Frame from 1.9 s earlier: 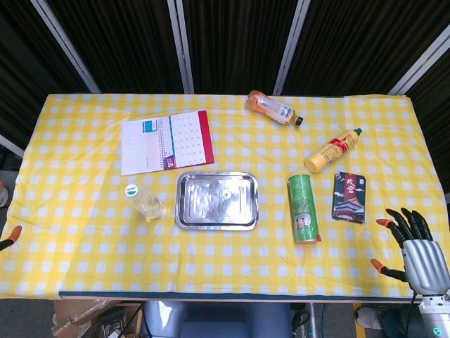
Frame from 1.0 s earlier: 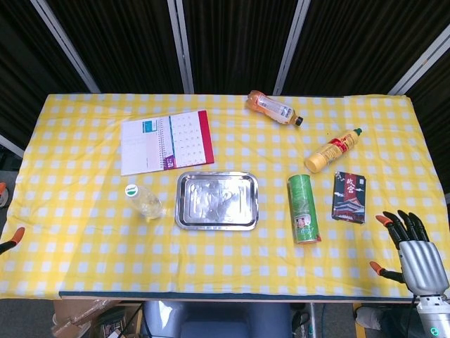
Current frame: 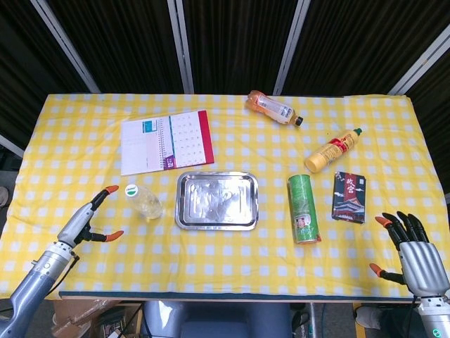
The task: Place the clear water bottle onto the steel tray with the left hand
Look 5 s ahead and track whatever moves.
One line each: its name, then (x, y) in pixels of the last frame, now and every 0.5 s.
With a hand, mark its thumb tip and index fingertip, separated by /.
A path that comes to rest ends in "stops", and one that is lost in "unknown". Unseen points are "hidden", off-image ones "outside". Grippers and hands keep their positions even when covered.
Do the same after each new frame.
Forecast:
clear water bottle: (145, 202) (145, 202) (145, 202) (145, 202) (147, 202) (145, 200) (140, 196) (113, 185) (64, 177) (21, 175) (57, 180)
left hand: (123, 232)/(118, 187) (129, 227)/(122, 182) (138, 221)/(129, 178) (151, 222)/(144, 180) (151, 213)/(152, 186) (150, 210)/(151, 184) (146, 207)/(145, 181) (121, 197)/(118, 169) (73, 189)/(64, 161) (29, 184)/(16, 157) (63, 188)/(55, 162)
right hand: (370, 264)/(375, 218) (371, 265)/(377, 218) (371, 265)/(375, 219) (369, 265)/(374, 219) (371, 266)/(375, 220) (372, 266)/(378, 219) (371, 266)/(377, 220) (369, 267)/(374, 221) (367, 268)/(370, 222) (364, 269)/(366, 223) (363, 270)/(365, 224)

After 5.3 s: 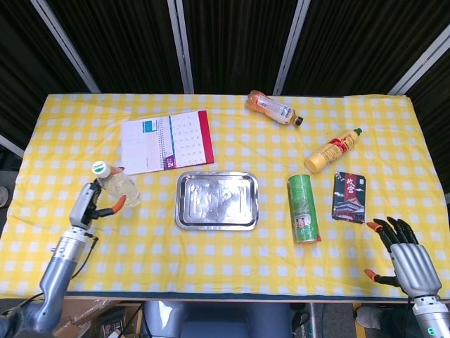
clear water bottle: (118, 186) (116, 180) (45, 172) (31, 171) (93, 176) (111, 183) (101, 177) (111, 168) (103, 166) (96, 174) (108, 165)
left hand: (125, 196)/(123, 170) (124, 191)/(120, 165) (84, 182)/(76, 157) outside (102, 186)/(98, 162) (119, 193)/(116, 169) (110, 188)/(106, 163) (121, 181)/(118, 152) (114, 178)/(109, 152) (105, 185)/(100, 161) (119, 178)/(114, 147)
right hand: (365, 270)/(366, 223) (363, 271)/(365, 224) (360, 272)/(361, 225) (359, 273)/(359, 226) (362, 273)/(363, 226) (362, 274)/(363, 227) stops

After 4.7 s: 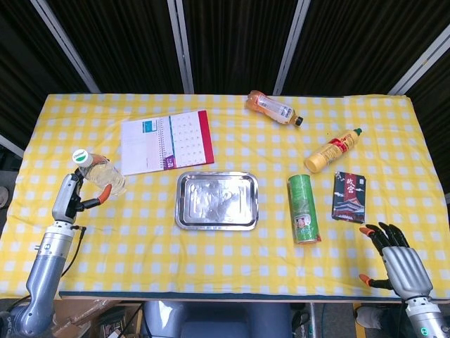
clear water bottle: (101, 174) (107, 163) (91, 170) (104, 175) (145, 182) (187, 190) (207, 193) (209, 194) (206, 196) (207, 196) (199, 198)
left hand: (110, 184)/(105, 159) (118, 177)/(113, 145) (101, 181)/(96, 157) (113, 186)/(109, 162) (152, 193)/(150, 168) (192, 200)/(189, 177) (211, 203)/(210, 181) (212, 204)/(212, 181) (208, 205)/(210, 182) (211, 206)/(212, 185) (204, 207)/(206, 182)
right hand: (359, 275)/(359, 229) (360, 275)/(360, 228) (359, 275)/(360, 228) (359, 275)/(359, 229) (361, 274)/(362, 228) (364, 273)/(365, 226) stops

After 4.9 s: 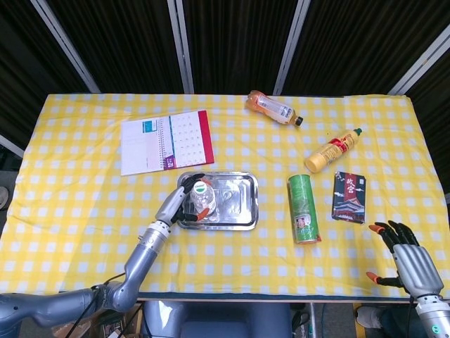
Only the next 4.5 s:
clear water bottle: (203, 199) (183, 193) (192, 194) (202, 193) (202, 197) stops
left hand: (208, 208)/(210, 183) (188, 201)/(188, 175) (198, 201)/(200, 176) (208, 200)/(210, 178) (212, 208)/(212, 179) (213, 212)/(213, 178) (209, 210)/(208, 175) (199, 208)/(197, 171) (178, 207)/(174, 166) (155, 204)/(150, 163)
right hand: (366, 273)/(369, 226) (362, 274)/(364, 227) (364, 273)/(364, 227) (365, 274)/(366, 228) (364, 274)/(365, 228) (364, 274)/(365, 228) (364, 274)/(365, 228) (362, 274)/(363, 229) (360, 276)/(359, 230) (358, 276)/(357, 230)

